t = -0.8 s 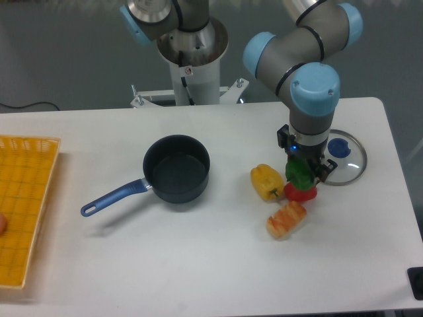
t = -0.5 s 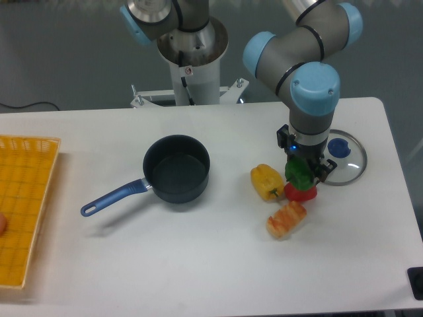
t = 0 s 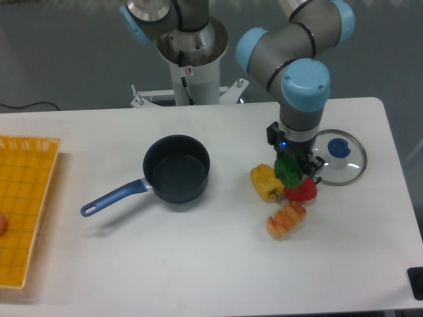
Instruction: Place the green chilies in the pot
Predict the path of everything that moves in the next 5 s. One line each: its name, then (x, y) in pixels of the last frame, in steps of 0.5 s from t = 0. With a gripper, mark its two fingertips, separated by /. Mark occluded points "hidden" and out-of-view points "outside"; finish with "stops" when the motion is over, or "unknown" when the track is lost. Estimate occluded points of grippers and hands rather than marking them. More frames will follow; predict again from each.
green bell pepper: (288, 170) (264, 166) (240, 162) (211, 163) (180, 166) (172, 166) (179, 168) (186, 171) stops
gripper: (300, 175)/(286, 163) (274, 168)/(260, 157) (253, 161)/(239, 150) (221, 166)/(207, 155) (189, 169)/(175, 159) (179, 168)/(168, 157) (185, 172)/(166, 153) (187, 175)/(164, 153) (197, 175)/(172, 154) (219, 178)/(196, 154) (279, 171)/(256, 142)

